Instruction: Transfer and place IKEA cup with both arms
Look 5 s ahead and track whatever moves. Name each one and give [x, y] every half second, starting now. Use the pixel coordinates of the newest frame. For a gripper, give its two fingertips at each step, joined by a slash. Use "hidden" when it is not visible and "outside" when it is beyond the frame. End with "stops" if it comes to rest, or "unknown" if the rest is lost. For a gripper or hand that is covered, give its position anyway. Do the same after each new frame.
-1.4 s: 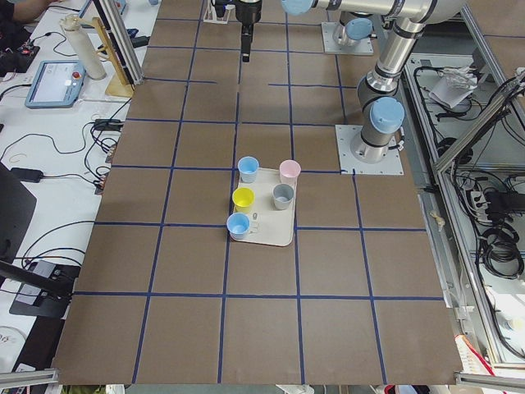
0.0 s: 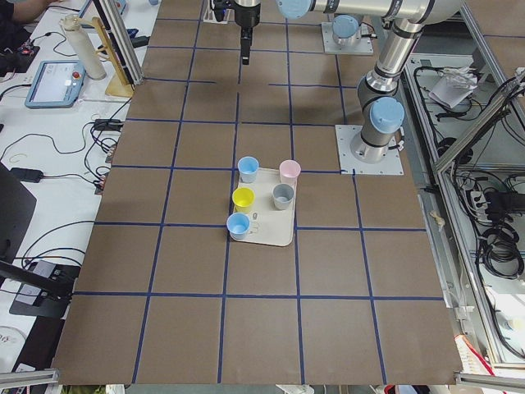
robot's left gripper: [246, 65]/[247, 48] [244, 65]/[246, 49] [245, 64]/[247, 48] [243, 66]/[245, 50] [242, 65]/[244, 49] [242, 62]/[243, 46] [242, 58]/[244, 42] [245, 47]/[246, 29] [251, 55]/[250, 30] [254, 57]/[251, 29] [251, 35]/[247, 8]

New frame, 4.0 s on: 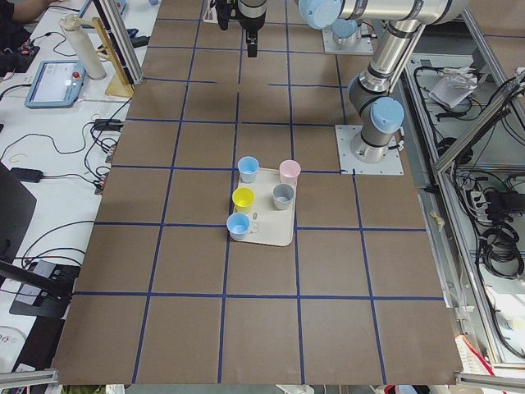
cream plastic cup: hidden hidden hidden hidden hidden hidden hidden hidden hidden [253, 2] [260, 32]
robot's left gripper: [251, 57]/[250, 31] [254, 56]/[251, 28] [251, 32]/[246, 5] [251, 22]/outside [254, 10]/outside [257, 5]/outside outside outside outside outside [252, 28]/[252, 27]

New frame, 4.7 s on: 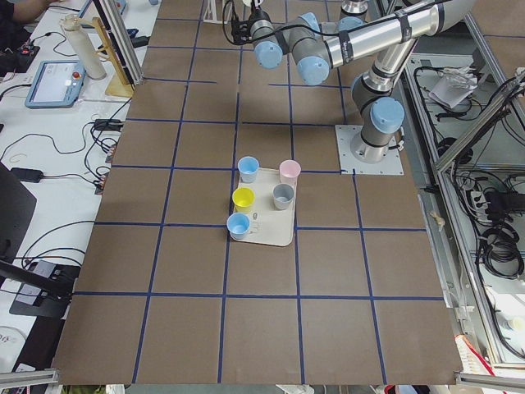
cream plastic cup: [253, 2] [267, 61] [282, 120] [292, 176] [292, 214] [282, 224] [278, 227] stops
robot's left gripper: [253, 3]/[253, 2] [257, 59]/[257, 58] [279, 125]/[279, 124] [298, 184]/[298, 183] [289, 227]/[290, 226] [279, 233]/[280, 232] [276, 233]/[276, 232] [276, 235]/[276, 234] [276, 236]/[276, 235] [275, 238]/[277, 235] [271, 247]/[281, 224]

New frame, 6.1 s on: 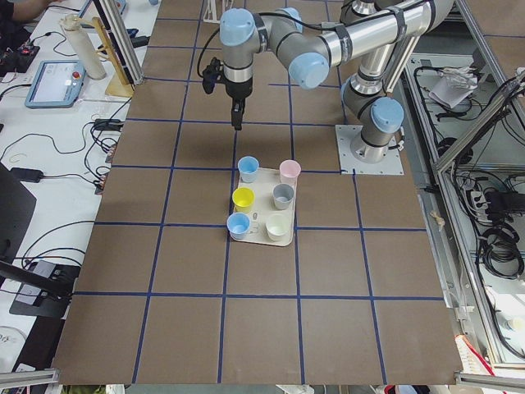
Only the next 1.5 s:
robot's left gripper: [239, 128]/[242, 107] [246, 78]/[244, 61] [248, 65]/[247, 49] [247, 61]/[248, 44]

